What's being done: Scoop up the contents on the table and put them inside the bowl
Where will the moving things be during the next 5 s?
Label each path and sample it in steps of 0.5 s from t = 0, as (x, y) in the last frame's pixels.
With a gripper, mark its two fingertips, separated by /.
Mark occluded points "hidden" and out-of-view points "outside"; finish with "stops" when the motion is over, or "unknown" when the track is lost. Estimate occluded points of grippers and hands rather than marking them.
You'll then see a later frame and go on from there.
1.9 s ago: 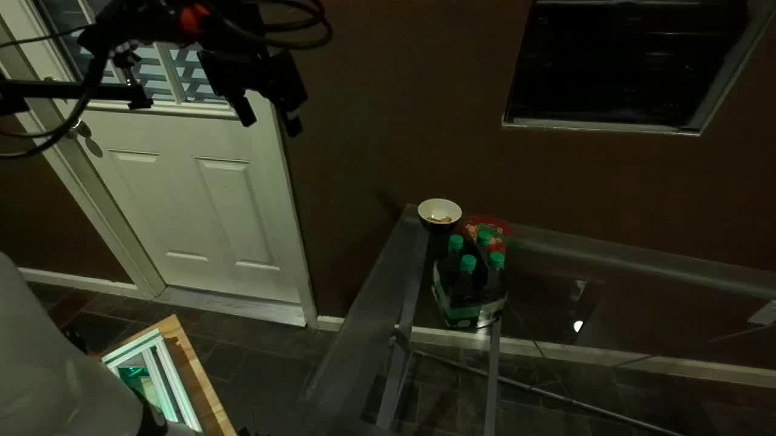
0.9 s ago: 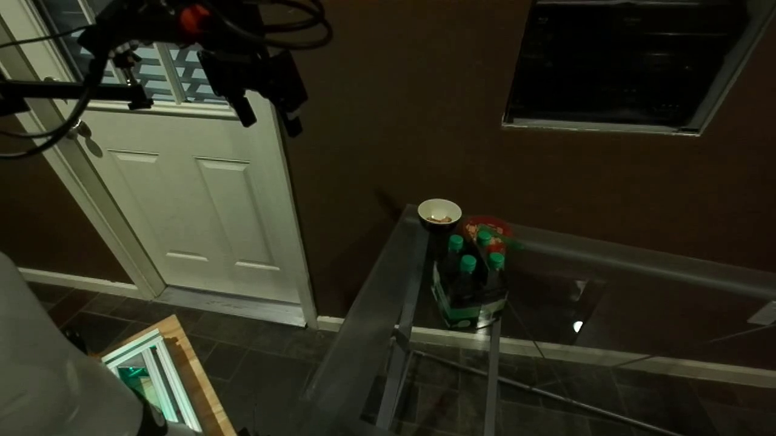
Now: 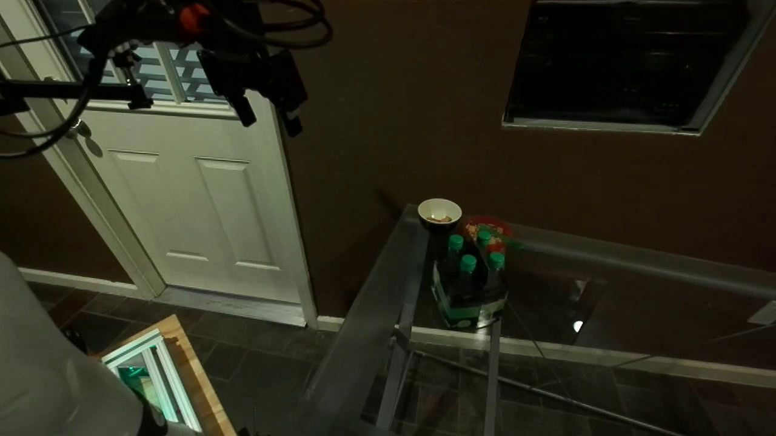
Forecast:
gripper: (298, 132)/(256, 123) (324, 130)/(289, 115) (400, 120)/(375, 93) (431, 137)/(421, 106) (444, 155)/(439, 125) (446, 159)/(442, 129) (469, 191)/(469, 162) (476, 201)/(479, 176) (491, 225)/(497, 201) (492, 229)/(499, 205) (487, 239)/(494, 219)

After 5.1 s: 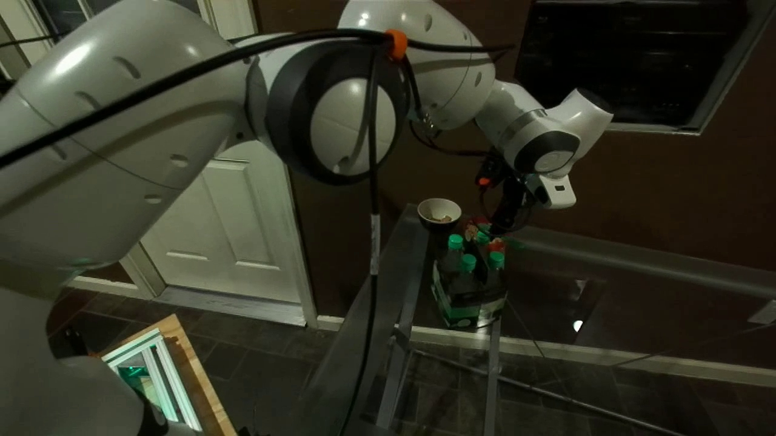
green spoon: (497, 236) (497, 236) (497, 236) (497, 236) (497, 236) (499, 236) (501, 235) (503, 233) (505, 231) (507, 229) (513, 225)
gripper: (488, 240)/(494, 223) (493, 239)/(498, 227) (495, 238)/(499, 229) (496, 238)/(498, 233) (498, 235)/(499, 233) (500, 233)/(501, 231) (499, 235)/(501, 231) (498, 237)/(501, 229) (499, 236)/(501, 230) (500, 235)/(502, 231) (514, 222)/(516, 218)

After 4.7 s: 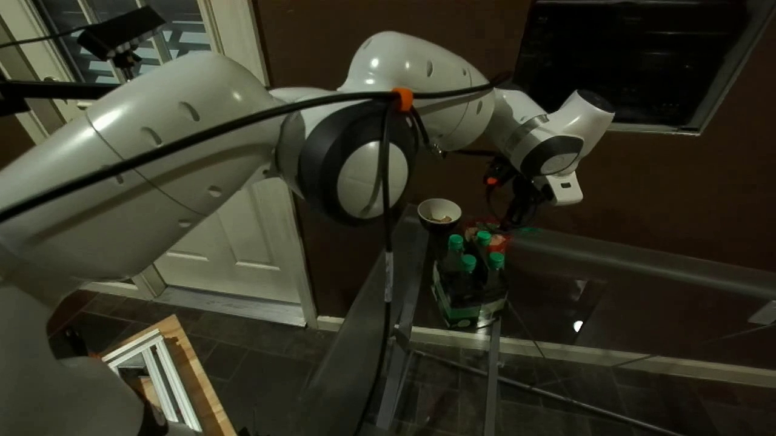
green spoon: (508, 228) (515, 223) (516, 218) (517, 222) (519, 224) (514, 227) (509, 228) (501, 231) (494, 233) (491, 233) (498, 229)
gripper: (503, 231)/(504, 227) (518, 221)/(519, 217) (514, 222)/(514, 218) (516, 225)/(517, 221) (522, 227)/(522, 223) (514, 233)/(514, 228) (508, 231)/(509, 227) (502, 235)/(503, 231) stops

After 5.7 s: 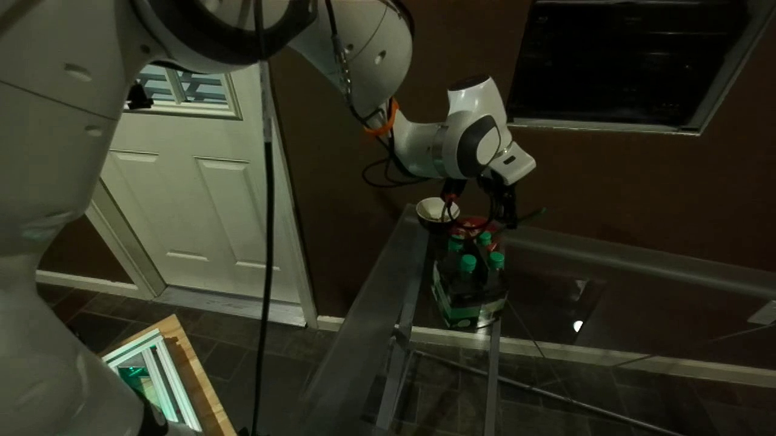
green spoon: (513, 223) (508, 224) (503, 225) (499, 227) (494, 229) (489, 232) (485, 234) (483, 234) (482, 233) (487, 229) (492, 223)
gripper: (512, 226)/(513, 222) (511, 223)/(511, 218) (504, 229)/(504, 224) (500, 230)/(500, 225) (493, 233)/(493, 229) (487, 235)/(487, 231) (485, 238)/(486, 234) (481, 238)/(482, 234) (482, 236)/(484, 232) (485, 231)/(487, 227) (492, 226)/(494, 222)

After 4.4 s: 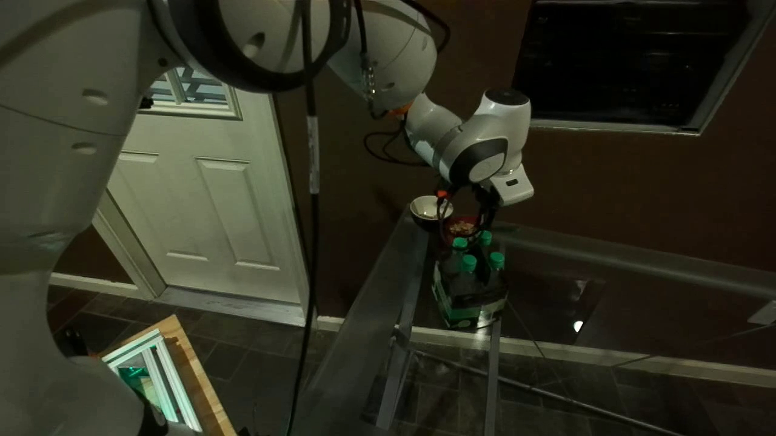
green spoon: (485, 230) (492, 225) (491, 217) (477, 211) (463, 206) (452, 201) (449, 198) (445, 195) (454, 193) (472, 191) (483, 206)
gripper: (484, 232)/(486, 228) (491, 227)/(493, 223) (490, 219)/(492, 215) (476, 207)/(477, 203) (458, 201)/(459, 196) (457, 201)/(458, 196) (456, 197)/(456, 193) (451, 192)/(450, 187) (454, 186)/(452, 181) (473, 192)/(473, 187) (481, 204)/(482, 199)

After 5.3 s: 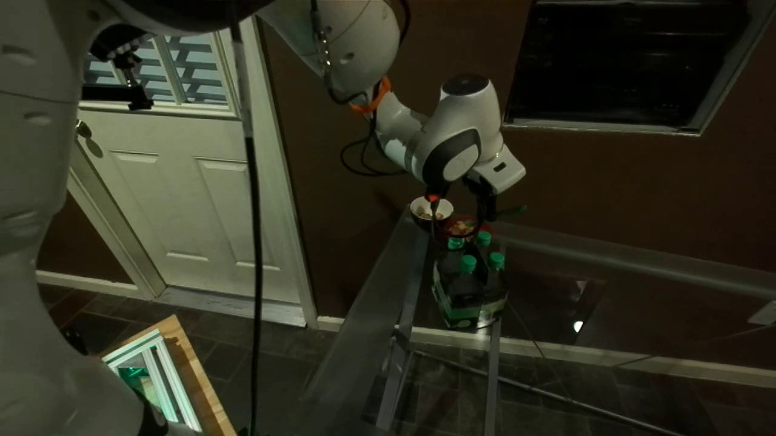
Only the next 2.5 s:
green spoon: (490, 217) (489, 225) (486, 231) stops
gripper: (490, 218)/(491, 213) (489, 227)/(490, 223) (487, 236)/(488, 232) (486, 240)/(489, 224) (492, 219)/(495, 191) (489, 216)/(482, 191)

